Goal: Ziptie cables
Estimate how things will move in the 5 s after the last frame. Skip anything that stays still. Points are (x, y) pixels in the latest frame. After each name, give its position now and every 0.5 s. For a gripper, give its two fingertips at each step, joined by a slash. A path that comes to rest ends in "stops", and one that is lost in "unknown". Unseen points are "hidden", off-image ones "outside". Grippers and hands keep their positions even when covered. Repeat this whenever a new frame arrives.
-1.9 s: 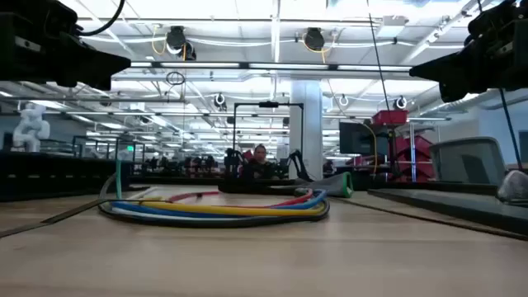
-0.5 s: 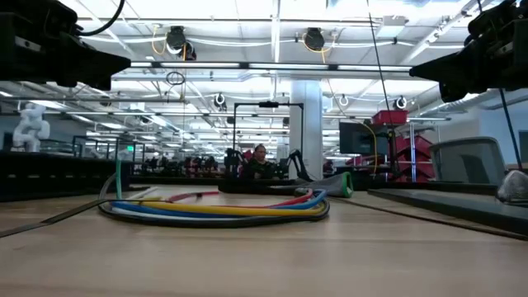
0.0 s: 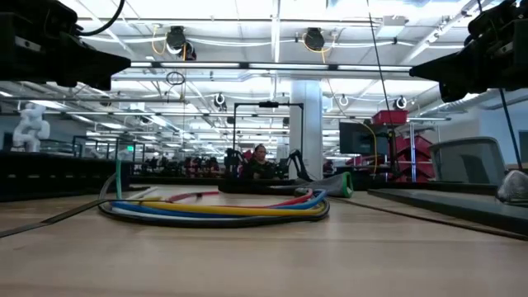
robot's left gripper: (129, 66)/(129, 66) (129, 66)/(129, 66) (129, 66)/(129, 66) (129, 66)/(129, 66) (129, 66)/(129, 66) (129, 66)/(129, 66) (129, 66)/(129, 66) (129, 62)/(129, 62) (125, 57)/(125, 57) (136, 27)/(136, 27) outside

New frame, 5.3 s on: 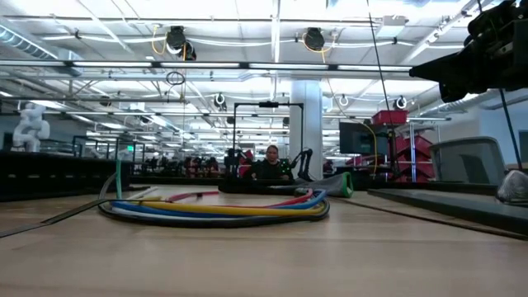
robot's left gripper: outside (209, 22)/(208, 10) (216, 62)/(222, 41) (216, 63)/(222, 43) (216, 63)/(222, 44) (216, 37)/(222, 18) (151, 98)/(149, 93) (129, 103)/(127, 94) (125, 90)/(127, 76) (119, 86)/(113, 71) (115, 84)/(107, 68)
robot's right gripper: (410, 72)/(410, 72) (410, 72)/(410, 72) (410, 73)/(410, 73) (410, 72)/(410, 72) (411, 65)/(411, 65) outside (365, 58)/(364, 63) (279, 97)/(286, 107) (212, 144)/(225, 150) (188, 145)/(207, 154) (190, 183)/(210, 190)

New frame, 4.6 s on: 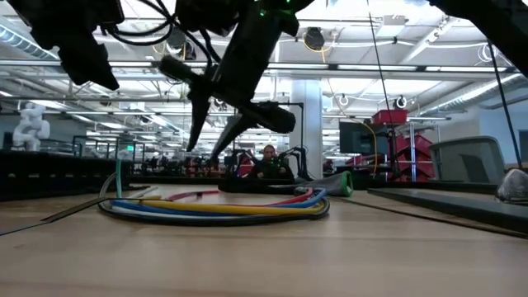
black zip tie: (85, 206) (85, 206) (85, 206) (85, 206) (111, 207) (139, 189) (176, 99) (173, 29) hidden (316, 54) (298, 51)
robot's left gripper: (115, 85)/(109, 70) (116, 83)/(108, 68) (118, 81)/(110, 65) (117, 81)/(110, 65) (117, 81)/(109, 65) (117, 79)/(110, 63) (128, 27)/(119, 6) outside outside (139, 7)/outside (194, 30)/(197, 18)
robot's right gripper: (193, 152)/(212, 159) (188, 184)/(208, 191) (186, 181)/(205, 188) (179, 190)/(199, 198) (197, 198)/(199, 198) (195, 180)/(195, 180) (188, 65)/(188, 65) outside outside outside outside

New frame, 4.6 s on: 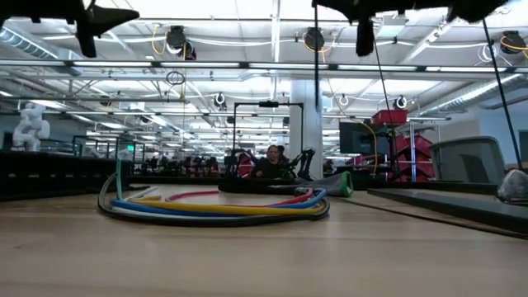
black zip tie: (316, 54) (294, 51) (271, 47) (249, 43) (250, 43) (254, 61) (256, 42) (248, 22) (214, 13) (204, 12) (202, 12)
robot's left gripper: (145, 13)/outside (207, 25)/(210, 16) (226, 11)/outside (225, 36)/(224, 15) (210, 100)/(215, 80) (208, 71)/(208, 57) (217, 43)/(210, 26) (215, 33)/(206, 53) (210, 9)/(200, 32) outside/(197, 21) outside
robot's right gripper: outside outside outside outside outside outside outside (240, 1)/(240, 1) (226, 40)/(226, 40) stops

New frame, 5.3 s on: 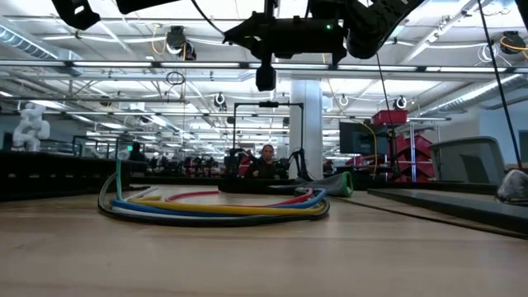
black zip tie: (200, 12) (197, 17) (193, 21) (193, 27) (206, 40) (219, 53) (223, 43) (222, 37) (219, 31) stops
robot's left gripper: outside outside outside outside (219, 19)/(219, 19) (222, 16)/(222, 16) outside outside outside outside outside
robot's right gripper: (225, 37)/(225, 37) (226, 35)/(226, 35) (225, 32)/(225, 32) (221, 24)/(221, 24) (220, 14)/(220, 14) (230, 30)/(230, 30) (230, 33)/(230, 33) (224, 14)/(224, 14) (225, 24)/(225, 24) (226, 20)/(226, 20) (226, 18)/(226, 18)

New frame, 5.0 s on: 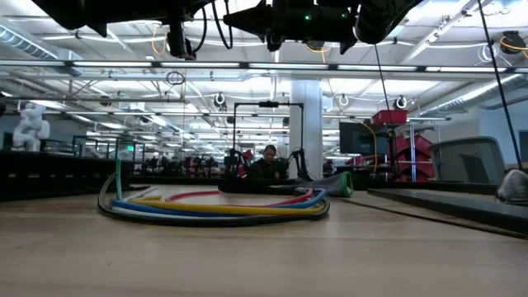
robot's left gripper: outside outside outside outside outside outside outside outside outside (234, 7)/(234, 7) (234, 7)/outside

